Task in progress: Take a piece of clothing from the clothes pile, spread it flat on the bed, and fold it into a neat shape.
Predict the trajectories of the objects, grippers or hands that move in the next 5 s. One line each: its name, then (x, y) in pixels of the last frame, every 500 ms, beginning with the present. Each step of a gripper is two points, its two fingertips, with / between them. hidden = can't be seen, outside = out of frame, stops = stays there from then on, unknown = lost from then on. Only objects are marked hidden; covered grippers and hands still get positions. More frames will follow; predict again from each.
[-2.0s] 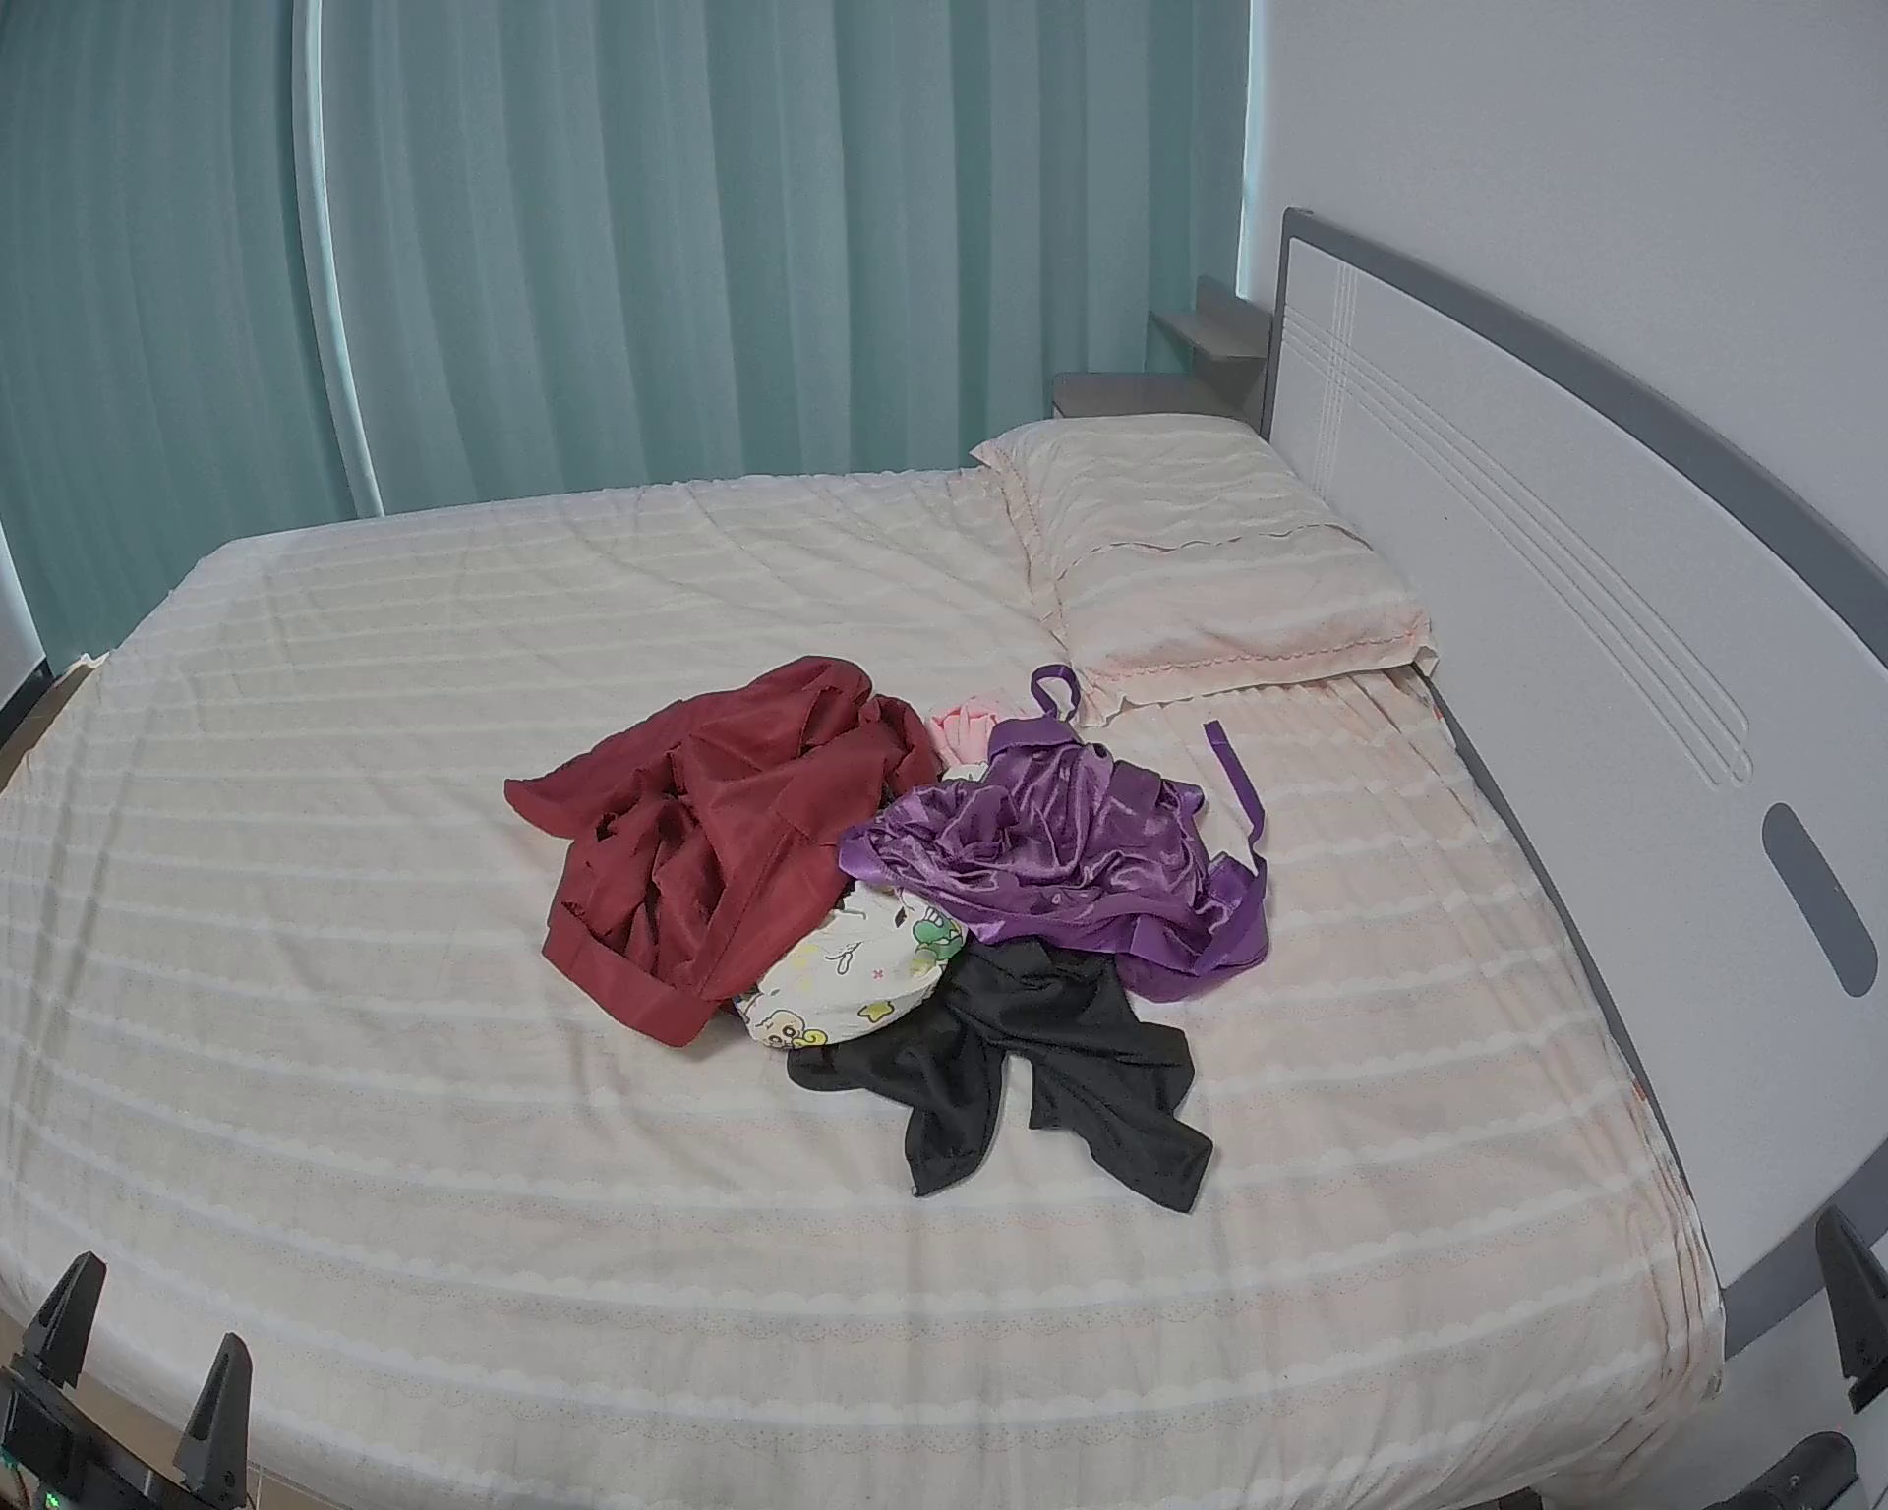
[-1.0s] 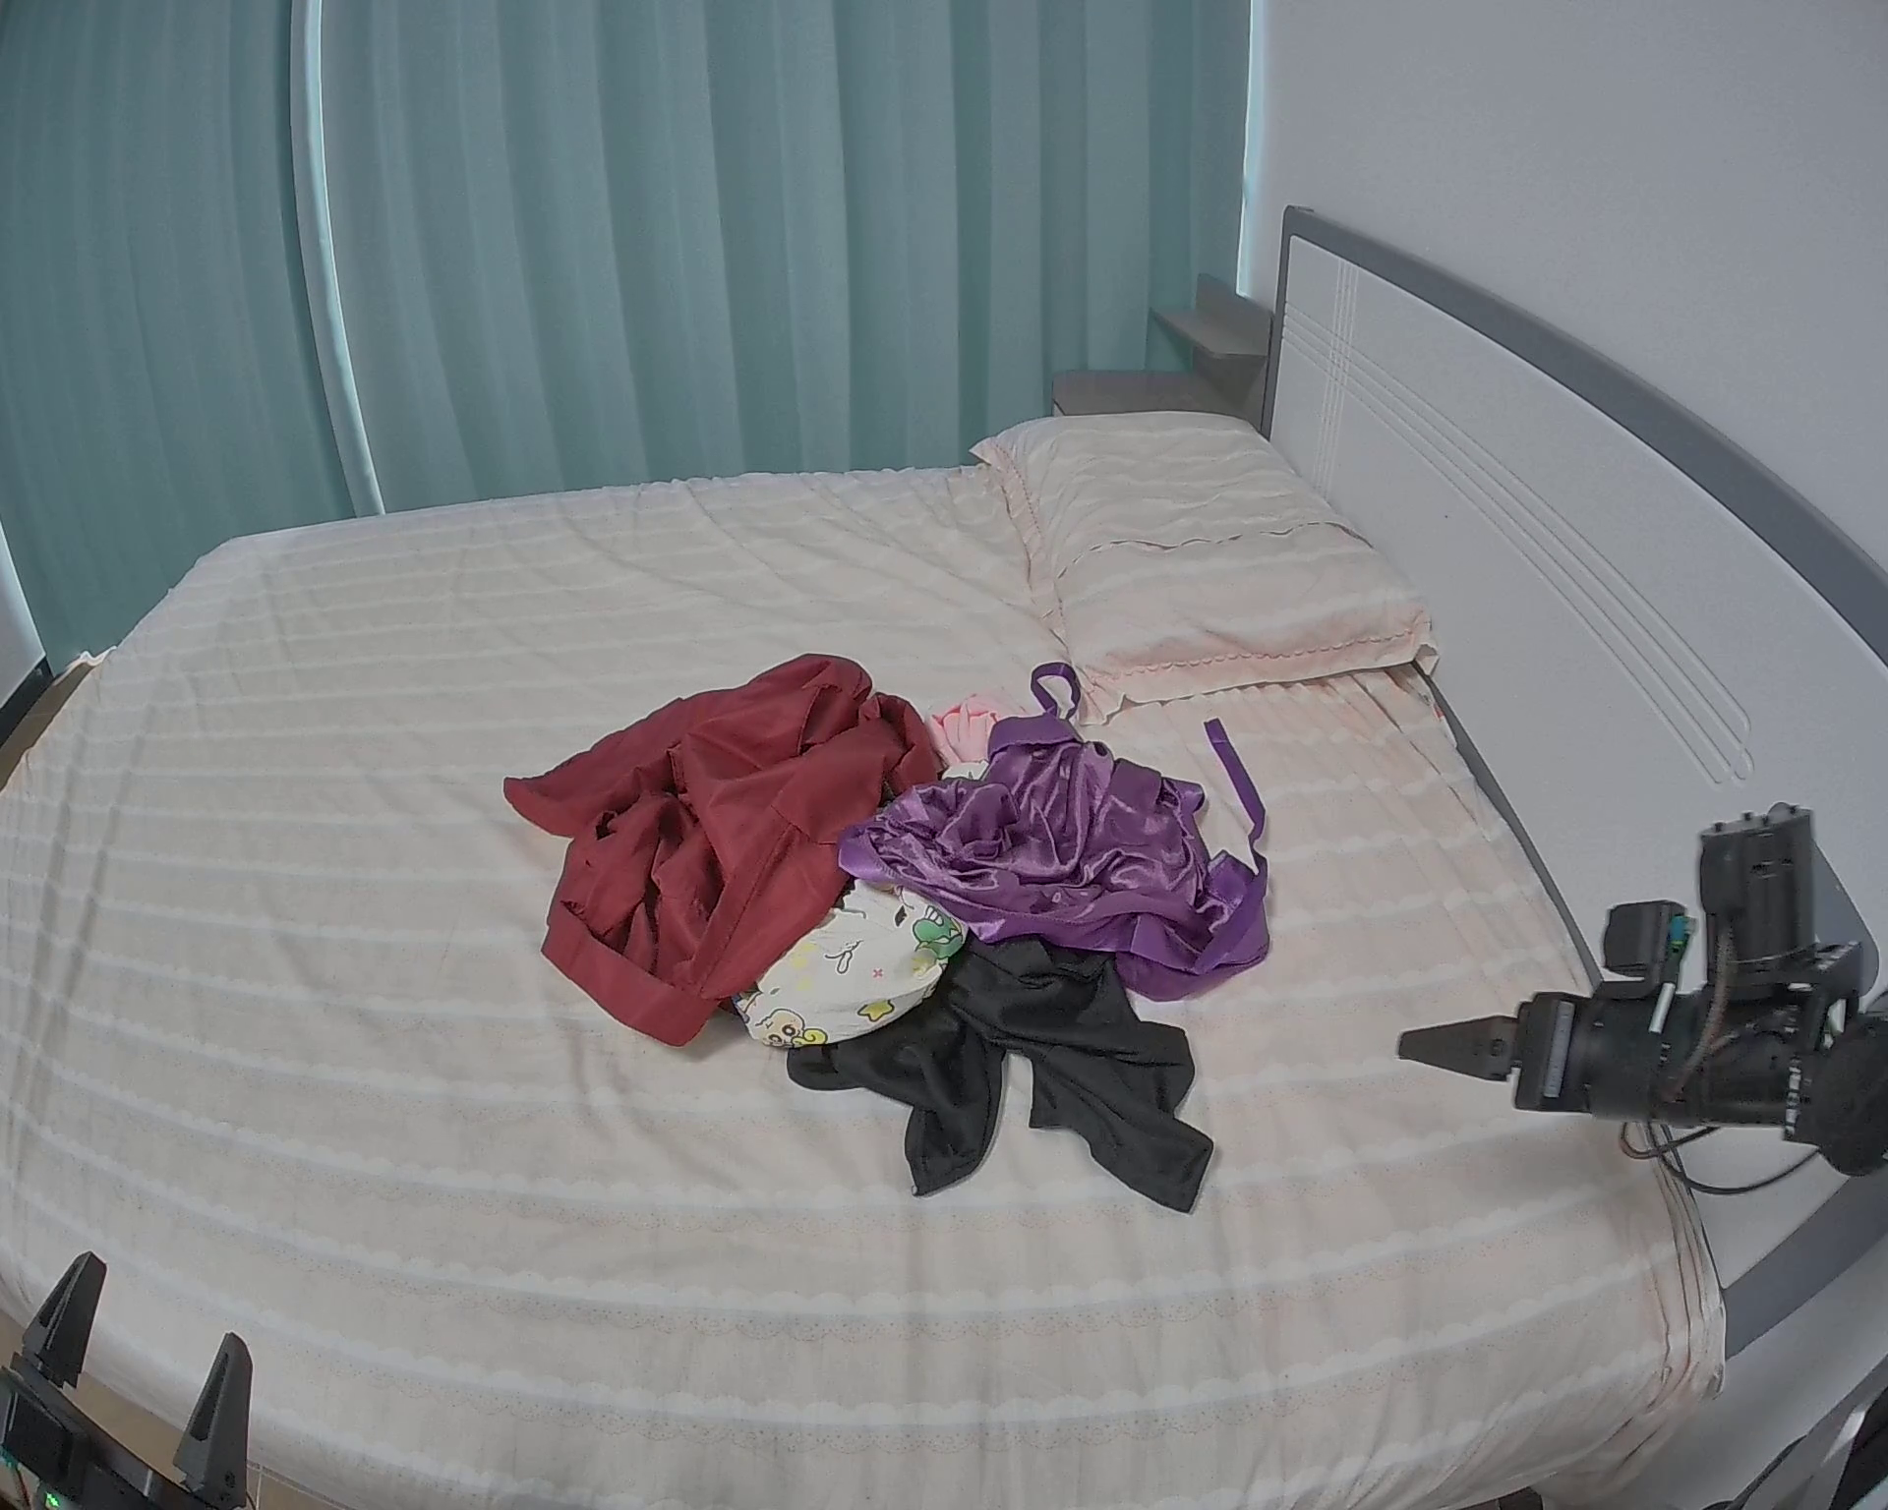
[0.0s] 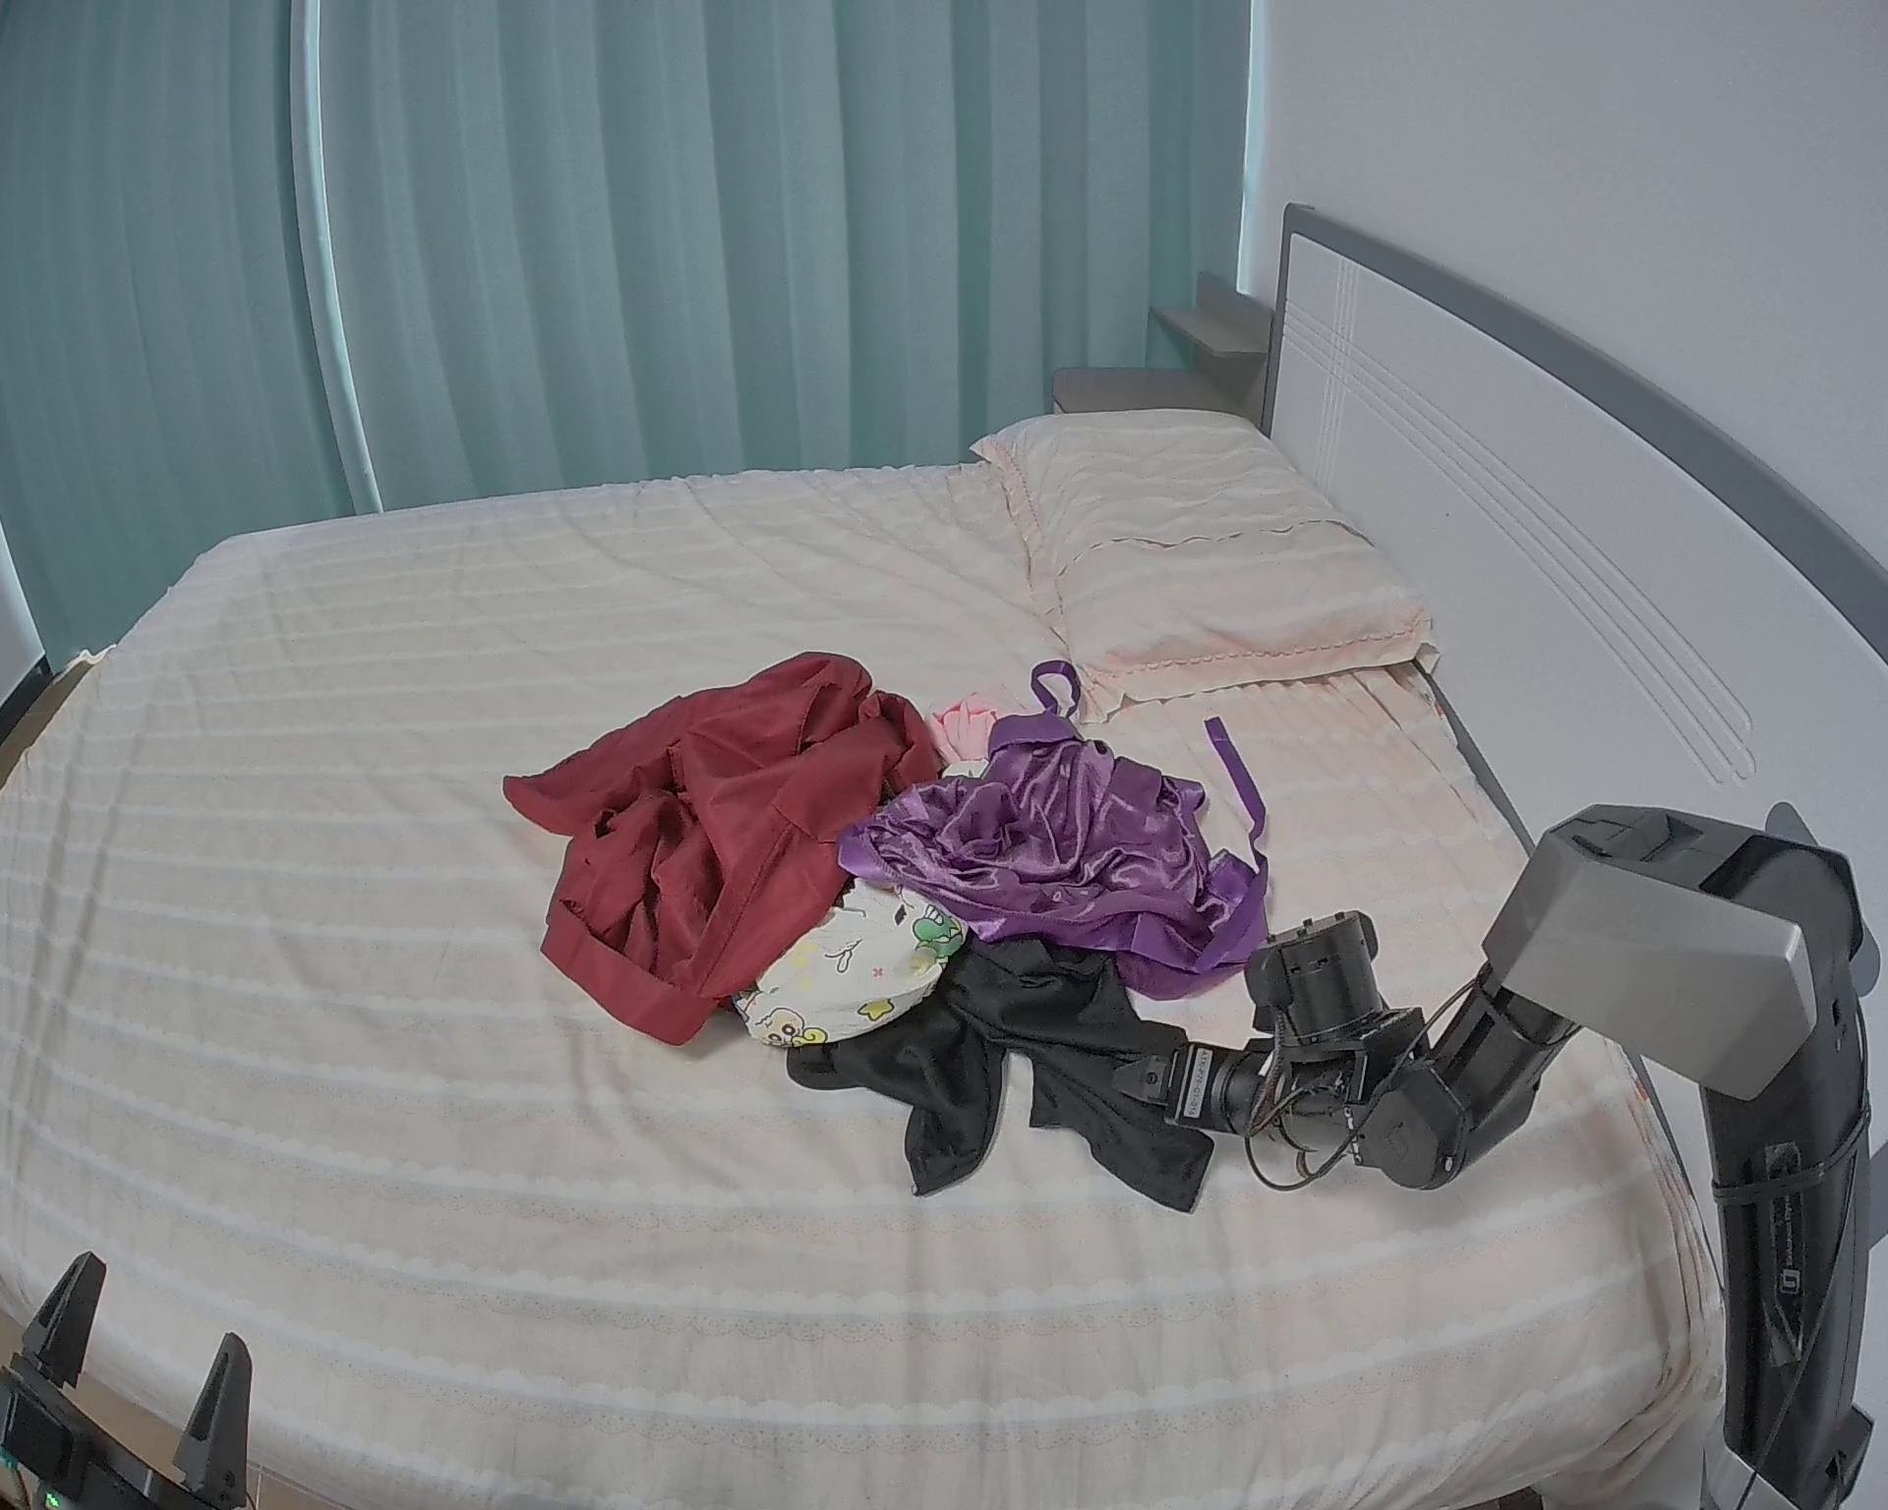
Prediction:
black T-shirt: (1021, 1050) (1021, 1050) (1033, 1053) (1056, 1060) (1080, 1068) (1086, 1068) (1089, 1068) (1087, 1077) (1086, 1087) stops
robot's left gripper: (97, 1259)/(233, 1337) (97, 1259)/(233, 1337) (97, 1259)/(233, 1337) (95, 1257)/(233, 1338) (79, 1196)/(210, 1312) (310, 1173)/(435, 1279) (571, 1172)/(718, 1211) (829, 1202)/(976, 1203) (859, 1167)/(995, 1156) (887, 1138)/(1005, 1129) (918, 1149)/(926, 1149)
robot's right gripper: (1125, 1073)/(1240, 1095) (1069, 1089)/(1162, 1109) (1127, 1123)/(1135, 1126) (1207, 1126)/(1214, 1130) (1244, 1158)/(1250, 1162) (1254, 1156)/(1260, 1160) (1264, 1156)/(1269, 1160) (1261, 1163)/(1267, 1167) (1221, 1208)/(1228, 1210) stops

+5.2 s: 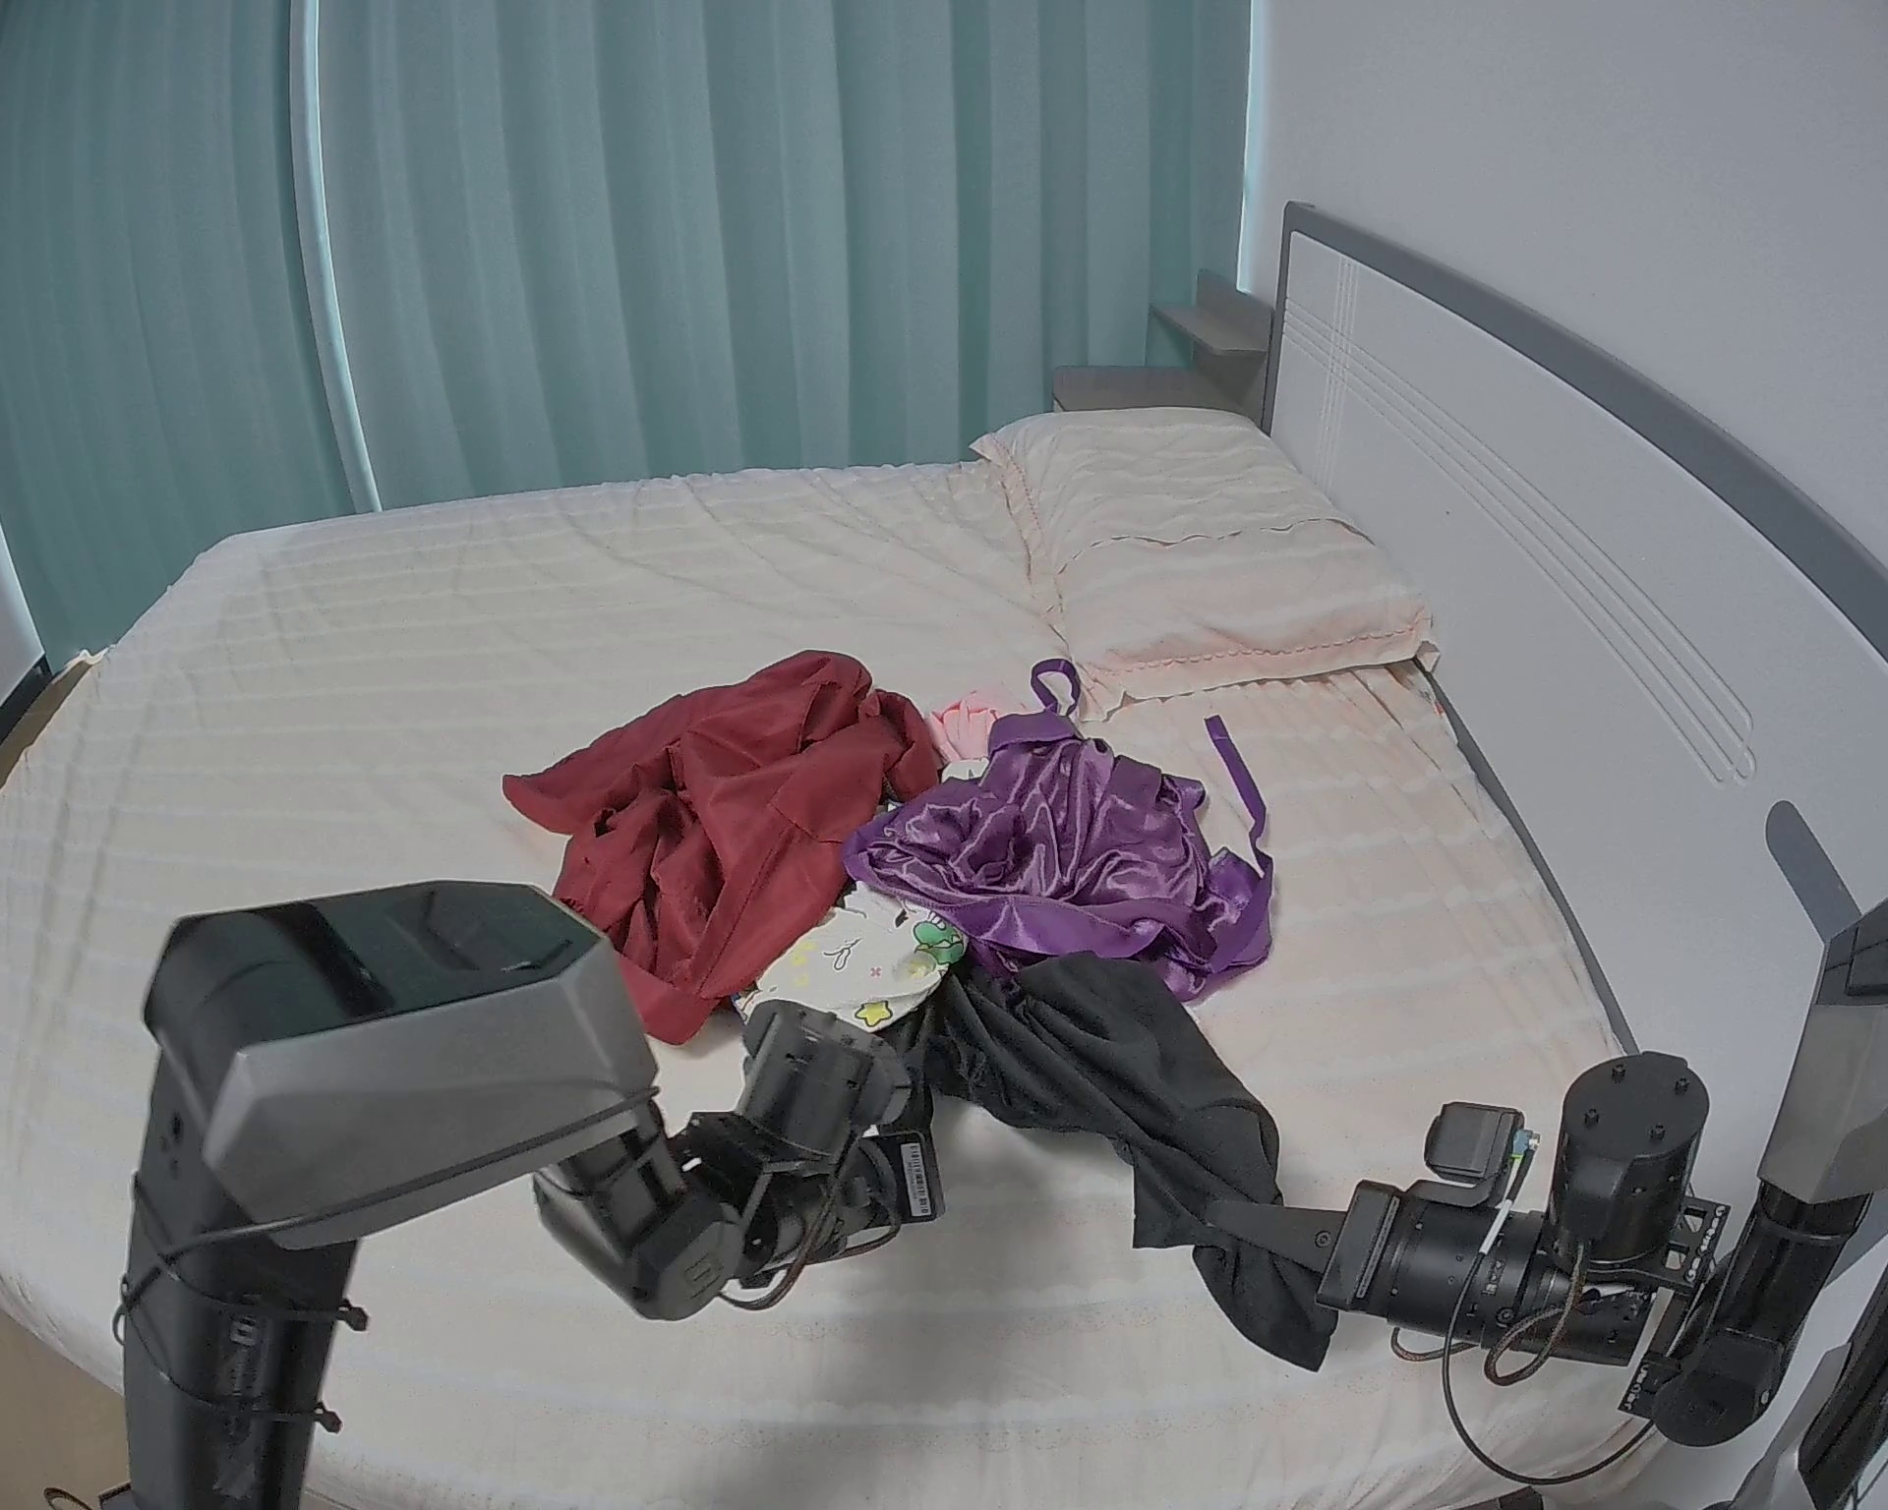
black T-shirt: (1068, 1097) (1042, 1047) (1024, 1022) (1018, 1033) (1012, 1043) (1004, 1048) (994, 1049) (992, 1064) (1002, 1084) (1015, 1105) (1023, 1123)
robot's left gripper: (894, 1160)/(902, 1159) (815, 981)/(824, 977) (600, 863)/(607, 857) (593, 927)/(599, 920) (593, 944)/(600, 937) (586, 937)/(592, 931) (564, 918)/(569, 911) (553, 912)/(559, 905) (555, 918)/(560, 912) (593, 953)/(599, 947) (593, 959)/(599, 953)
robot's right gripper: (1219, 1208)/(1224, 1211) (1212, 1070)/(1216, 1072) (1354, 749)/(1354, 755) (1353, 817)/(1353, 823) (1350, 822)/(1351, 828) (1348, 818)/(1349, 824) (1352, 815)/(1353, 822) (1344, 826)/(1345, 832) (1338, 834)/(1339, 840) (1307, 865)/(1309, 871) (1311, 861)/(1312, 867)

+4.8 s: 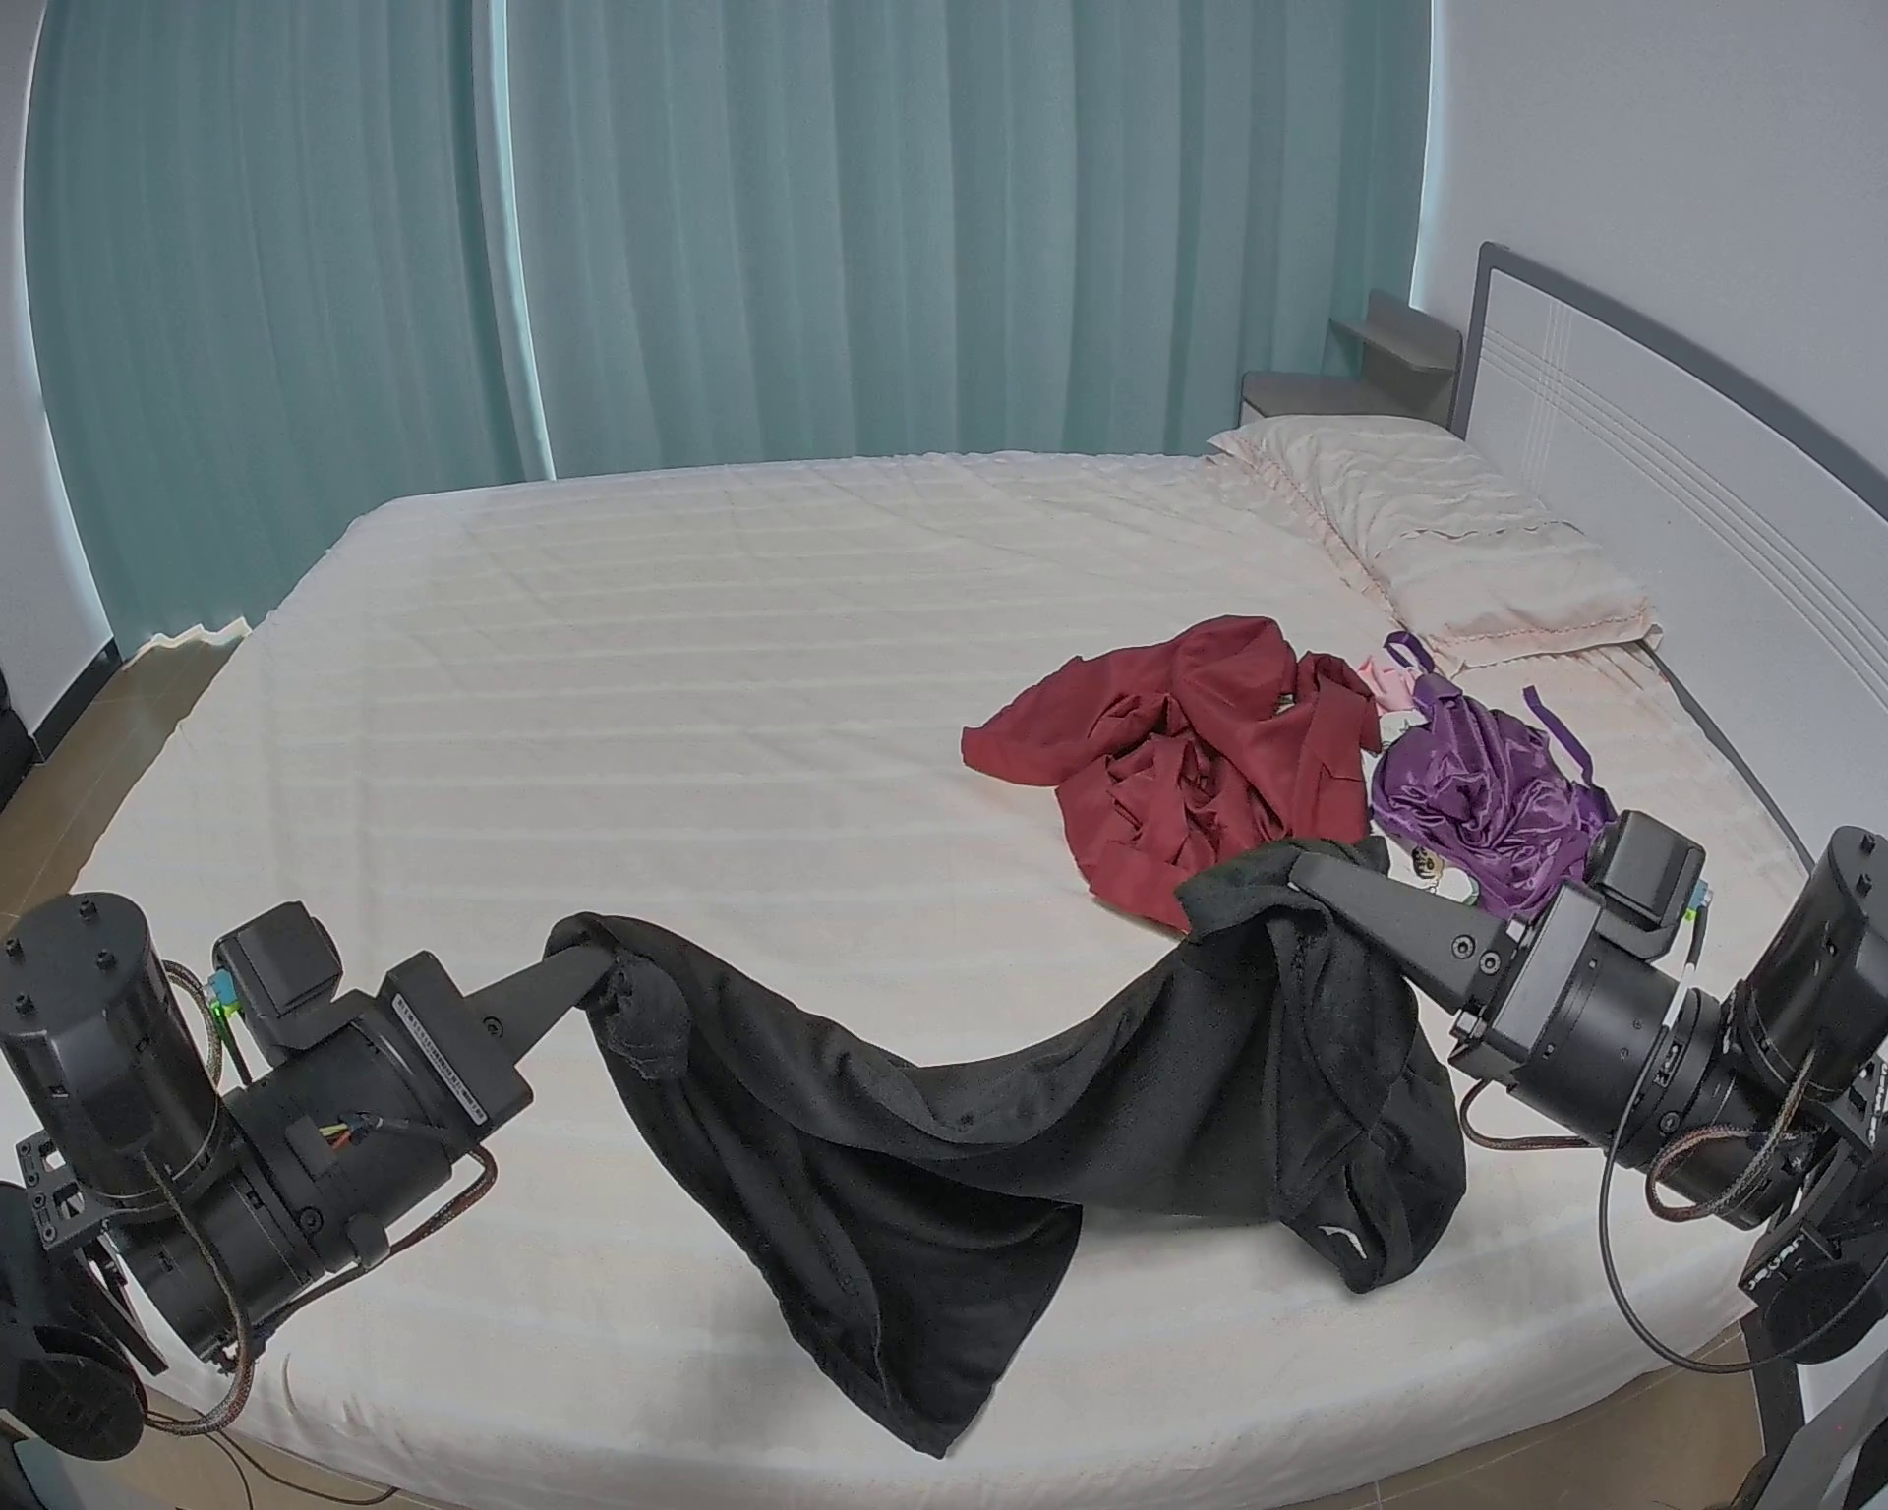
black T-shirt: (1024, 1121) (1021, 1127) (1018, 1134) (1030, 1147) (1056, 1127) (1159, 959) (1115, 967) (1031, 1021) (1025, 1115) (1019, 1208) (1015, 1236)
robot's left gripper: (595, 960)/(601, 955) (590, 956)/(597, 950) (589, 969)/(595, 964) (607, 1010)/(614, 1005) (534, 991)/(539, 986) (340, 765)/(341, 755) (424, 737)/(428, 726) (593, 756)/(600, 747) (687, 823)/(694, 816) (704, 948)/(753, 902) (628, 989)/(715, 895)
robot's right gripper: (1307, 866)/(1308, 872) (1314, 860)/(1315, 865) (1319, 850)/(1320, 855) (1388, 955)/(1388, 958) (1600, 966)/(1593, 969) outside (1706, 384)/(1702, 397) (1468, 535)/(1470, 545) (1350, 631)/(1354, 640) (1244, 742)/(1292, 806) (1251, 795)/(1334, 870)

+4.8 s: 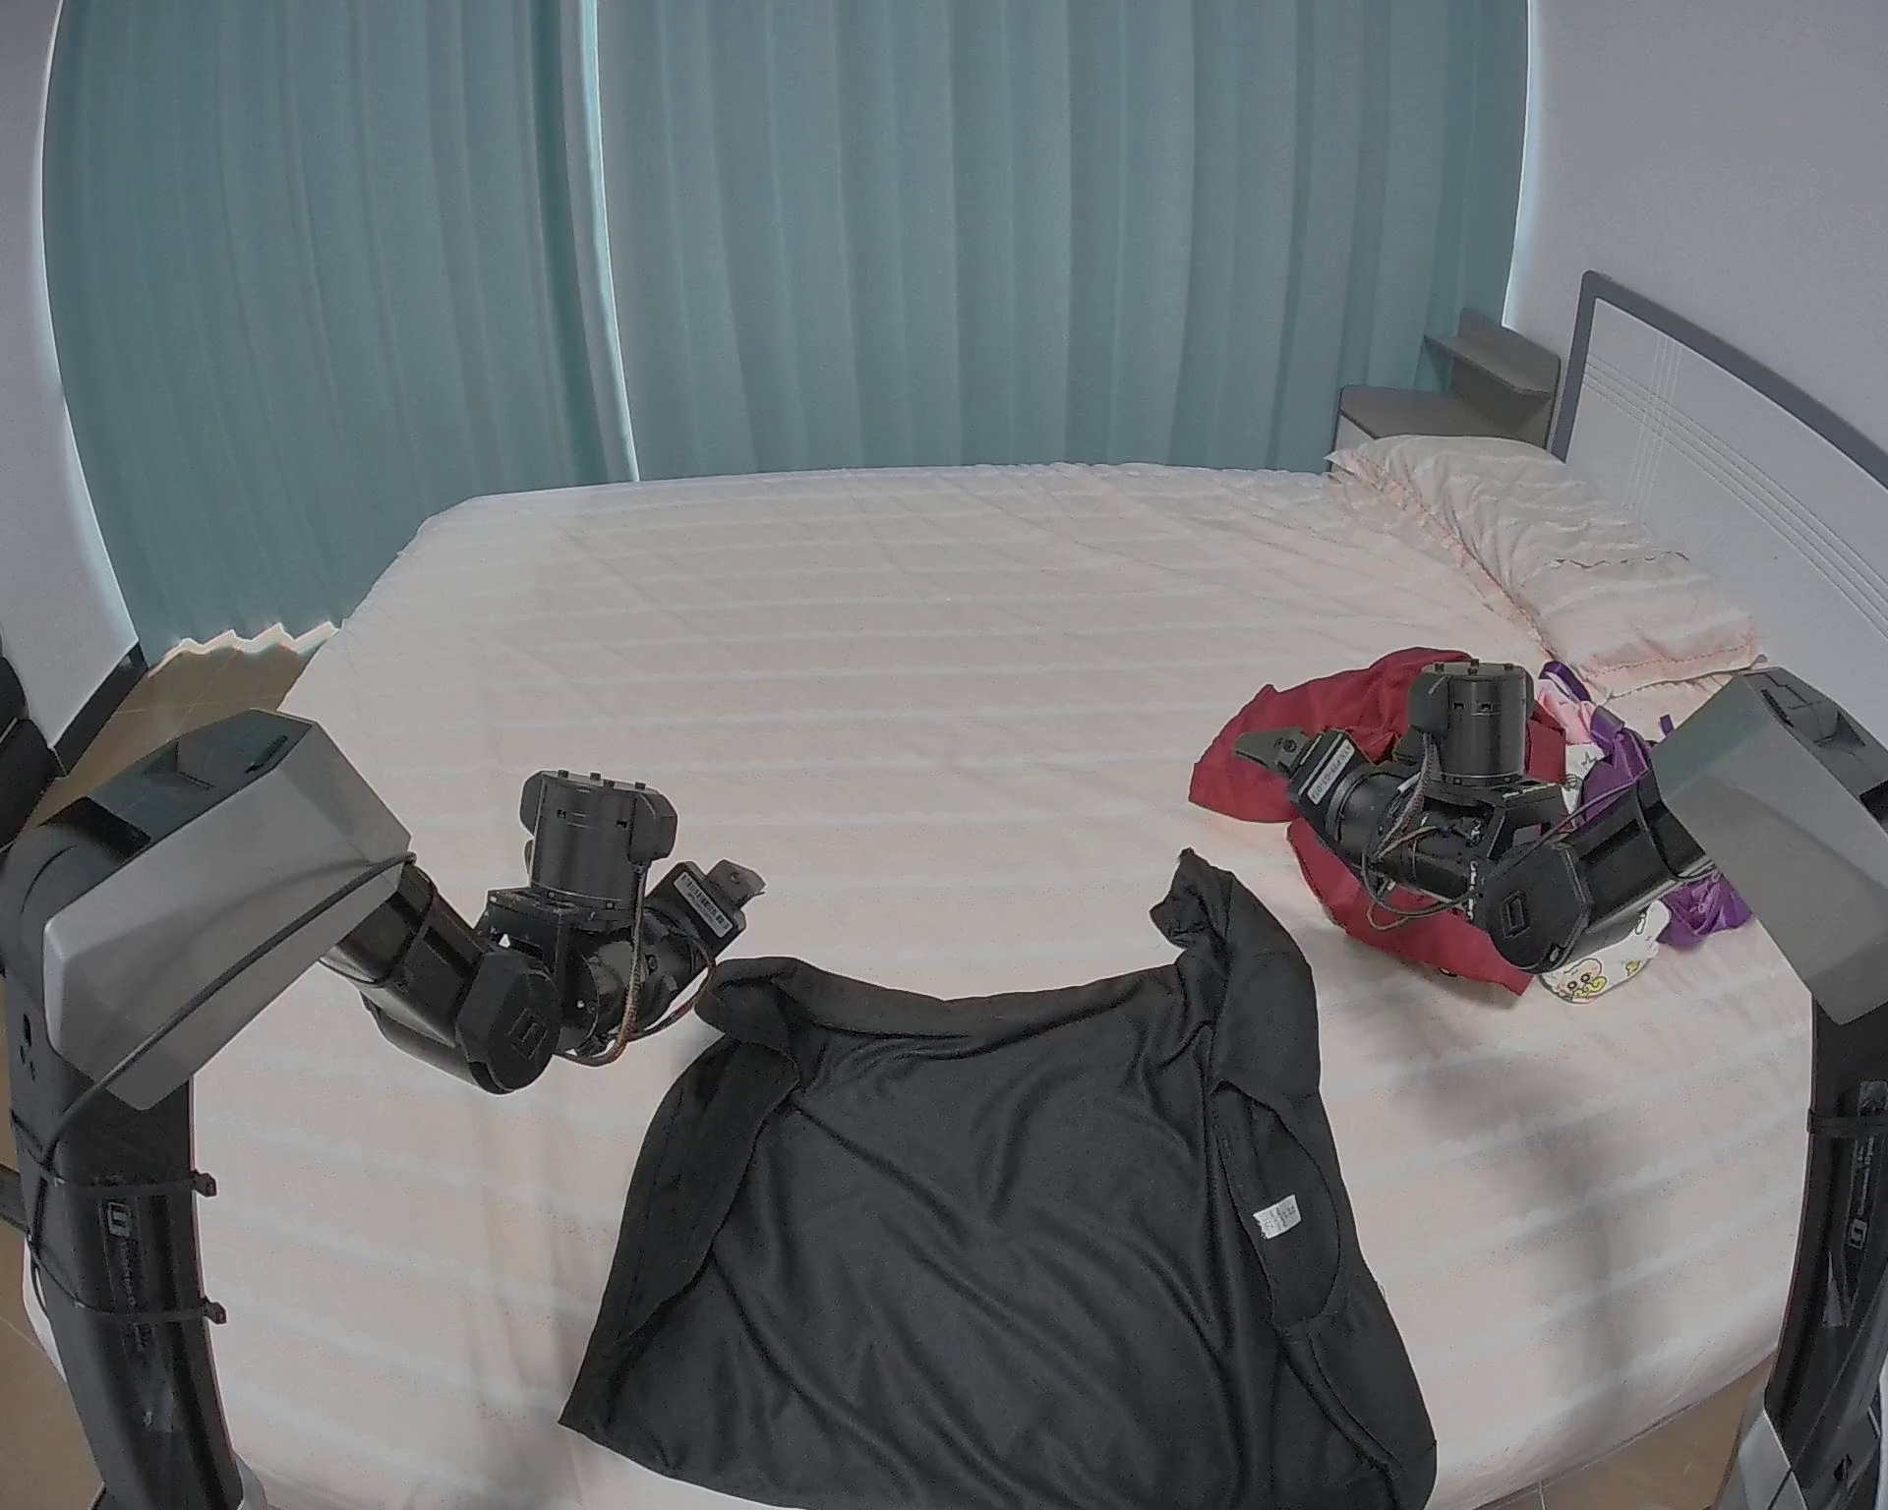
black T-shirt: (1015, 1236) (1015, 1236) (1015, 1236) (1018, 1185) (1021, 1143) (1021, 1138) (1017, 1144) (1003, 1165) stops
robot's left gripper: (659, 980)/(751, 887) (608, 1047)/(697, 952) (629, 1171)/(708, 1063) (643, 1220)/(722, 1114) (587, 1249)/(688, 1174) (564, 1281)/(680, 1229) (575, 1299)/(584, 1297) (527, 1393)/(537, 1393) (520, 1356)/(646, 1338) (522, 1338)/(633, 1303) (524, 1340)/(635, 1305)
robot's right gripper: (1244, 748)/(1320, 833) (1260, 917)/(1356, 973) (1210, 1155)/(1333, 1166) (1225, 1193)/(1352, 1196) (1224, 1191)/(1351, 1194) (1227, 1191)/(1355, 1194) (1221, 1173)/(1348, 1176) (1221, 1126)/(1347, 1132) (1215, 1122)/(1342, 1115) (1241, 1138)/(1365, 1115) (1328, 1117)/(1449, 1091)

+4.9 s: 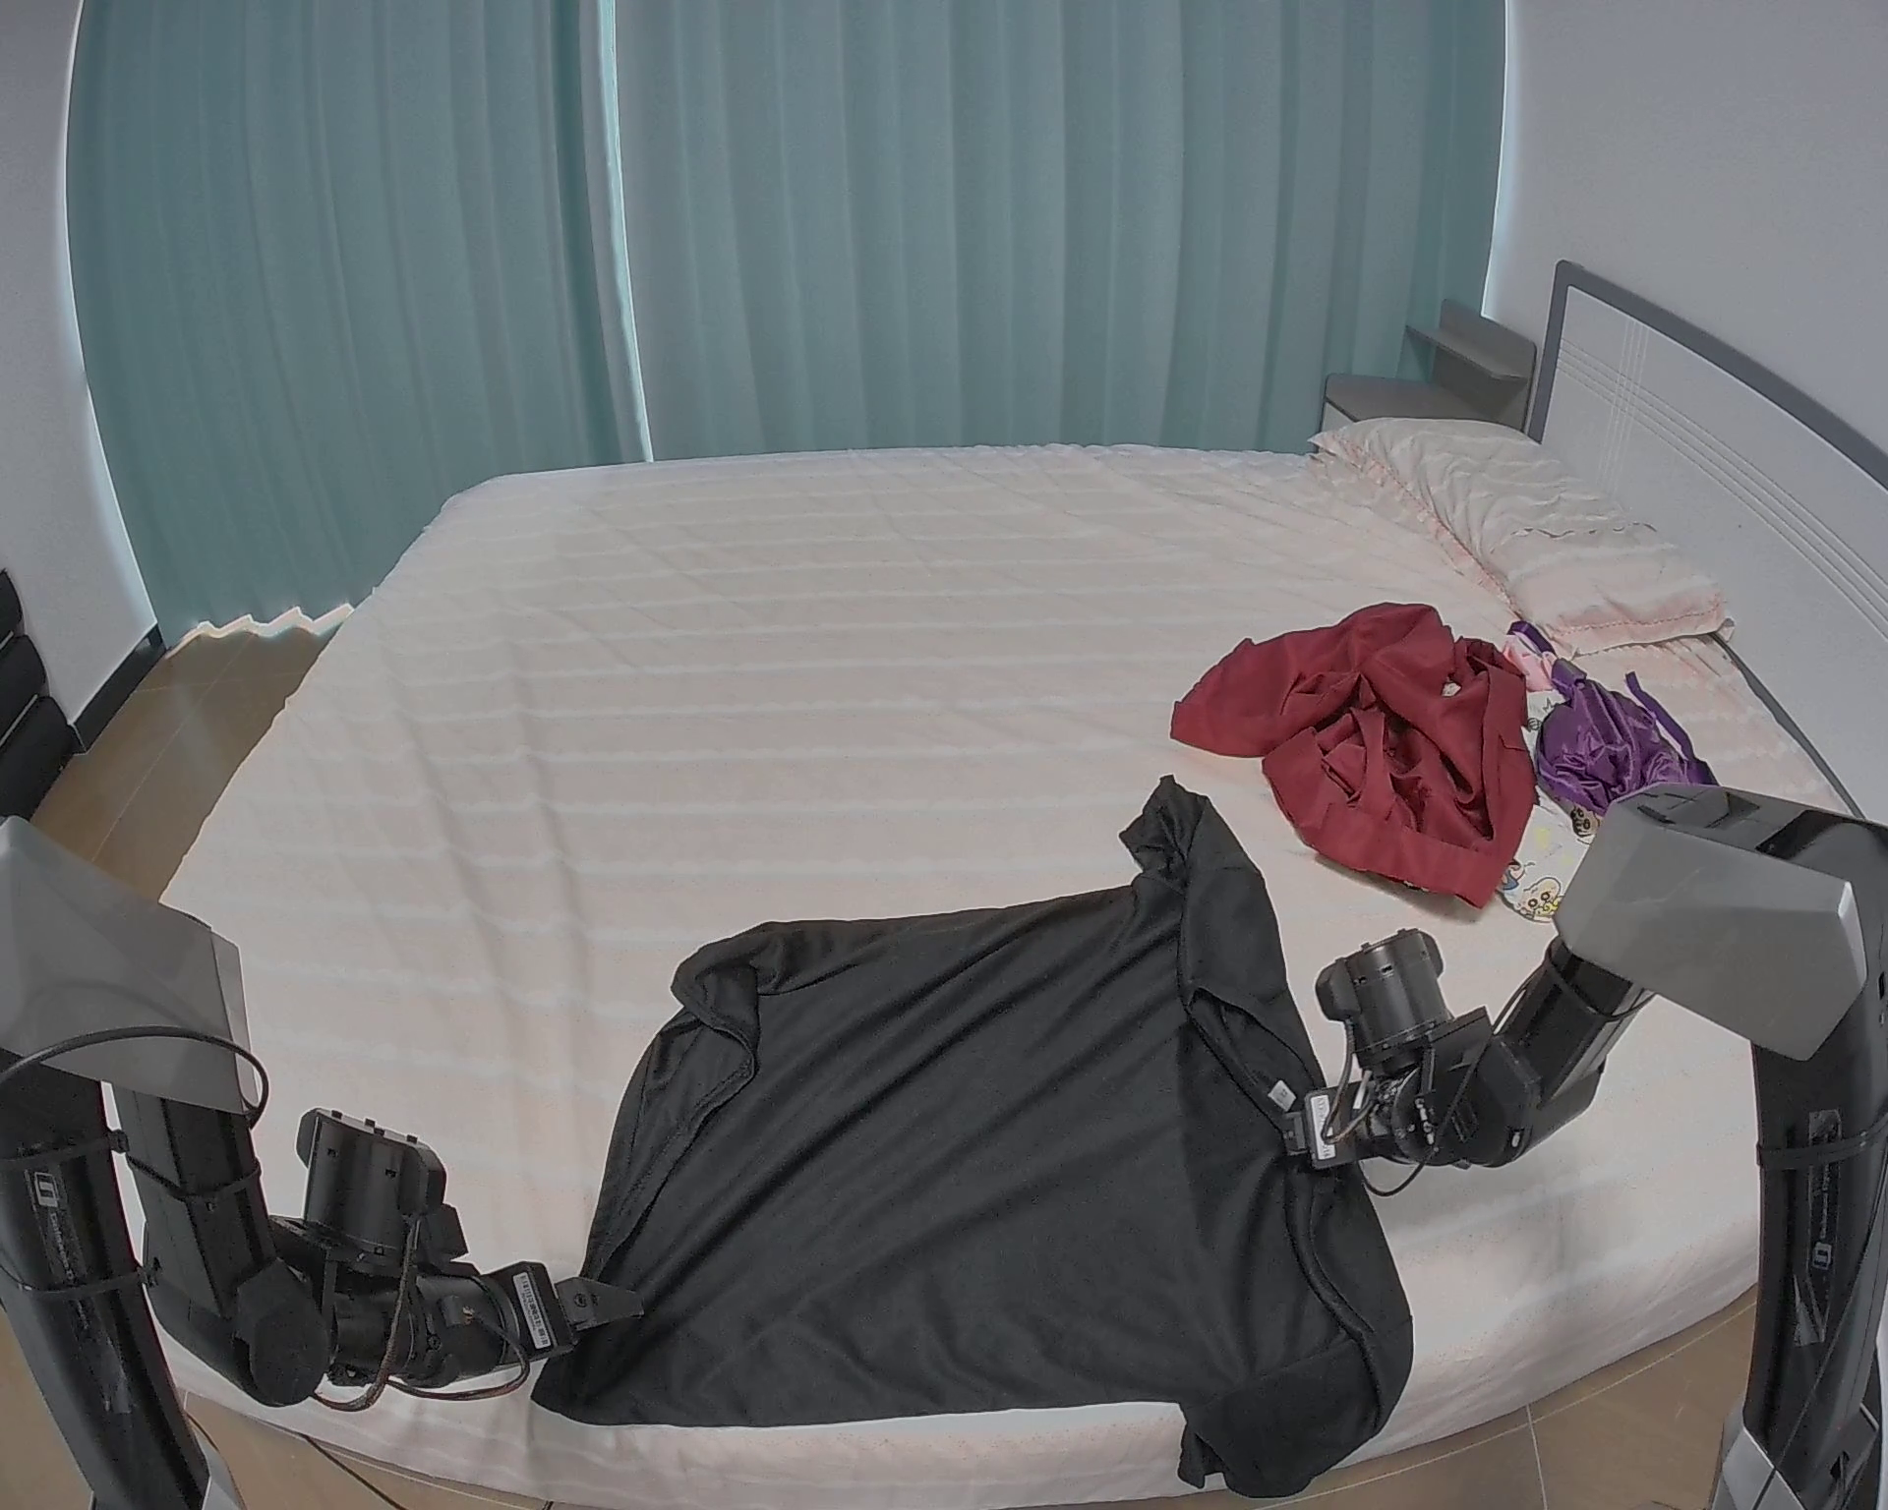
black T-shirt: (997, 1168) (1012, 1168) (1021, 1168) (1021, 1168) (1021, 1168) (1021, 1168) (1030, 1156) (1030, 1160) (1030, 1187) (1033, 1219) (1033, 1221)
robot's left gripper: (524, 1340)/(635, 1305) (524, 1343)/(635, 1309) (524, 1344)/(634, 1309) (524, 1344)/(635, 1310) (523, 1345)/(635, 1311) (524, 1344)/(635, 1311) (524, 1344)/(635, 1311) (528, 1310)/(638, 1275) (534, 1278)/(637, 1230) (547, 1221)/(642, 1157) (611, 1055)/(712, 978)
robot's right gripper: (1300, 1123)/(1423, 1095) (1427, 1083)/(1540, 1075) (1471, 1042)/(1570, 1061) (1325, 986)/(1440, 993) (1235, 997)/(1354, 989) (1302, 973)/(1414, 972) (1399, 914)/(1496, 943) (1395, 943)/(1487, 991) (1409, 984)/(1500, 1038) (1403, 1015)/(1495, 1071) (1390, 1023)/(1476, 1092)

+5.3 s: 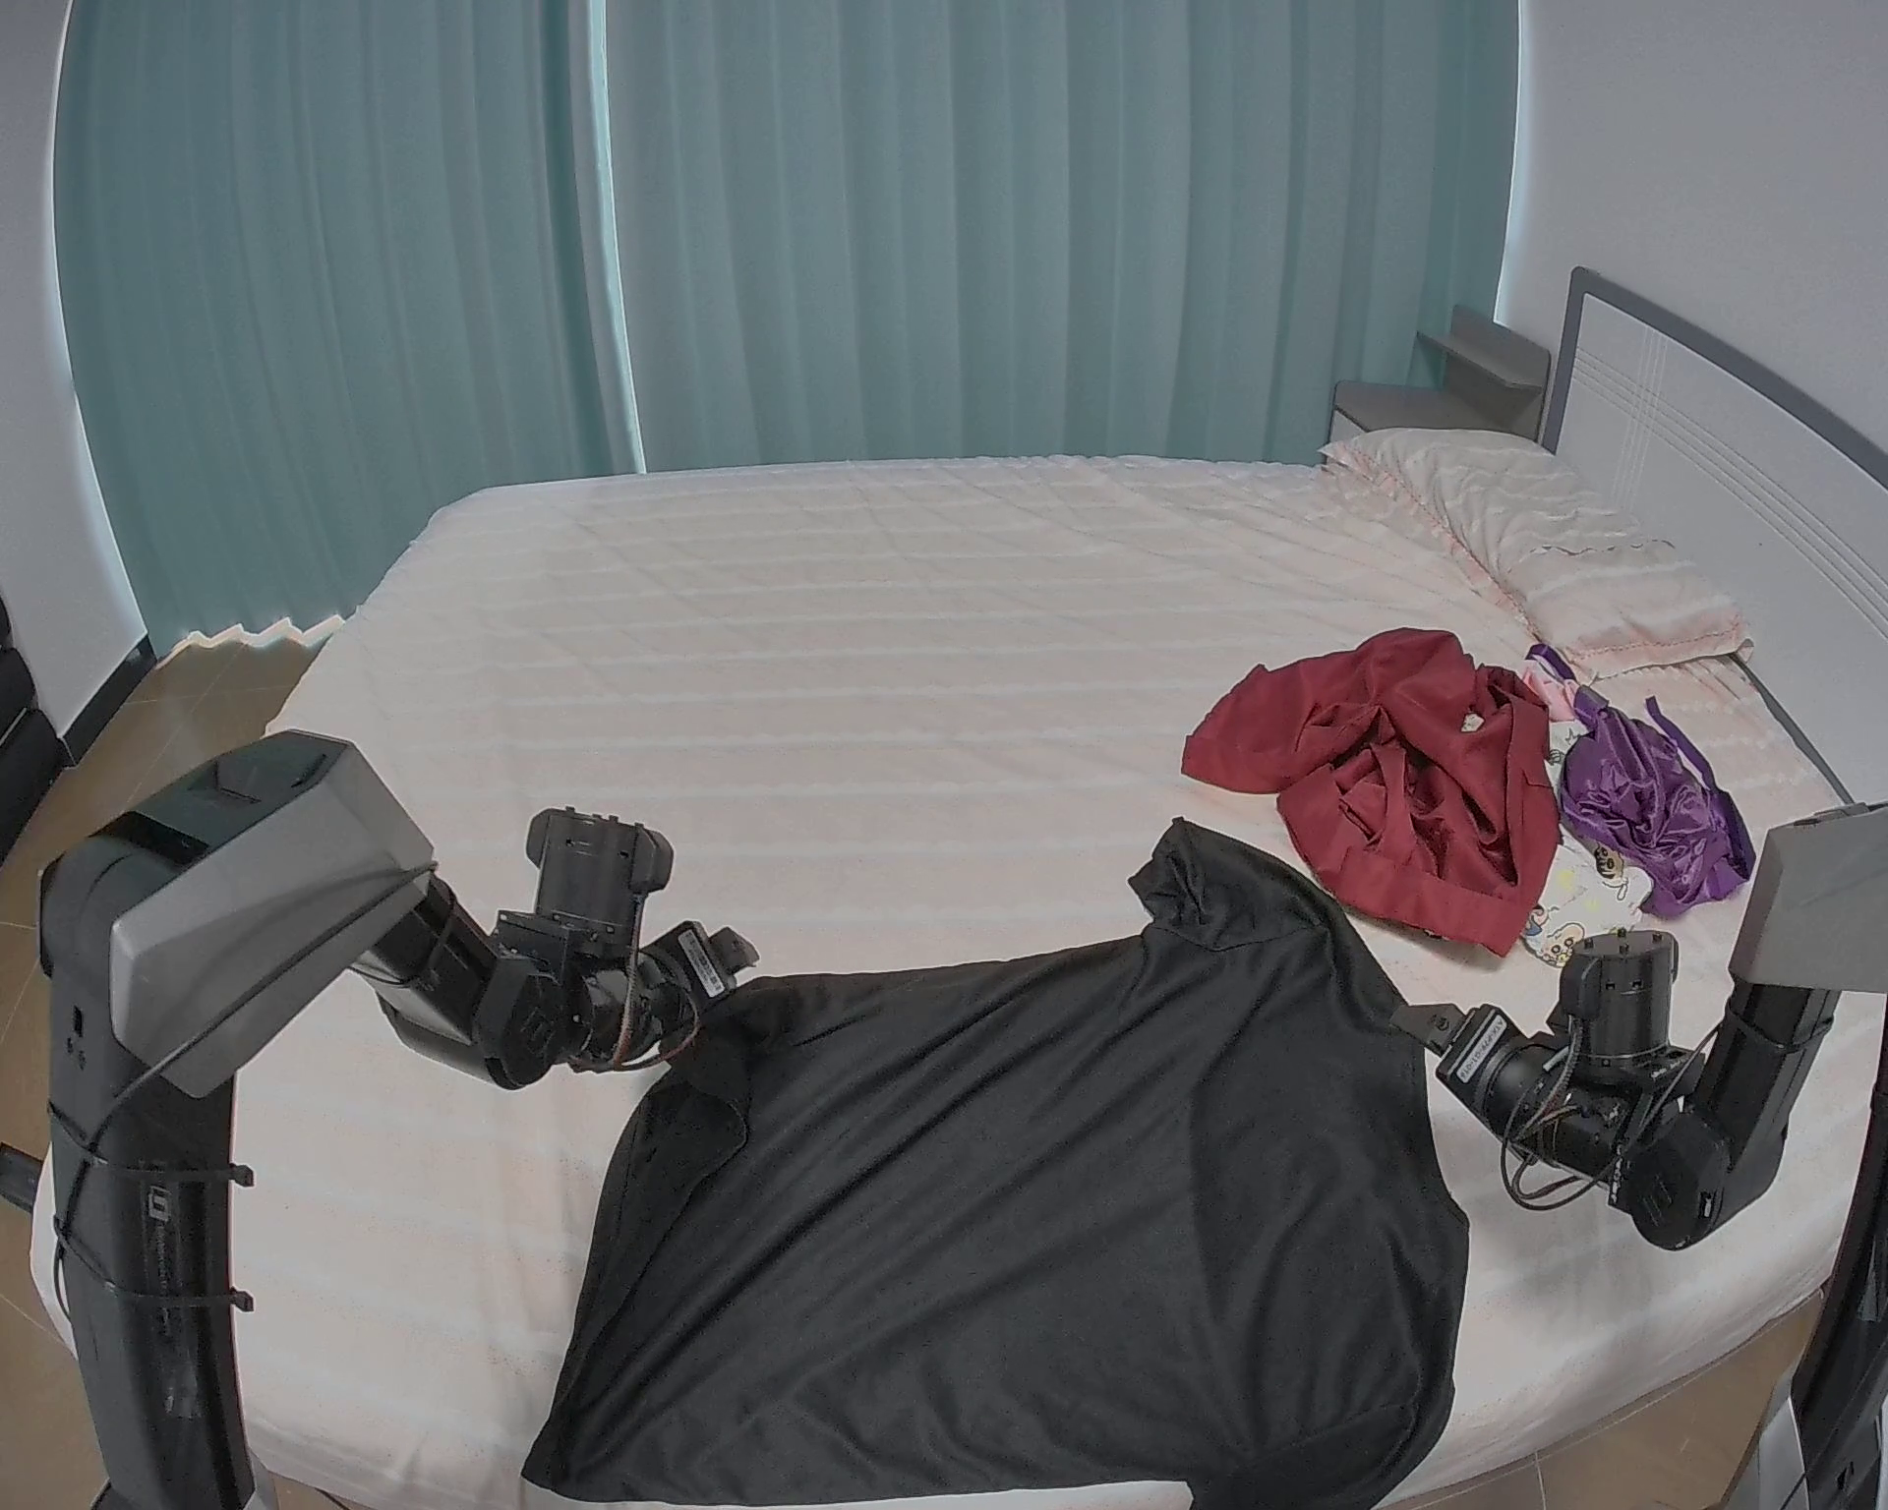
black T-shirt: (1033, 1221) (1033, 1221) (1028, 1209) (1017, 1185) (1003, 1183) (1000, 1189) (1000, 1189) (1000, 1135) (1000, 1109) (999, 1110) (987, 1120)
robot's left gripper: (642, 1025)/(749, 960) (642, 1056)/(753, 1006) (676, 989)/(682, 986) (628, 874)/(634, 871) (596, 901)/(601, 898) (551, 939)/(647, 887) (520, 1057)/(618, 993) (505, 1284)/(610, 1227) (520, 1291)/(638, 1245) (576, 1311)/(592, 1307) (520, 1383)/(528, 1383)
robot's right gripper: (1401, 1016)/(1476, 1093) (1400, 1062)/(1476, 1137) (1393, 1070)/(1470, 1143) (1388, 1076)/(1466, 1148) (1383, 1072)/(1460, 1143) (1383, 1079)/(1460, 1150) (1382, 1086)/(1459, 1156) (1375, 1102)/(1454, 1170) stops

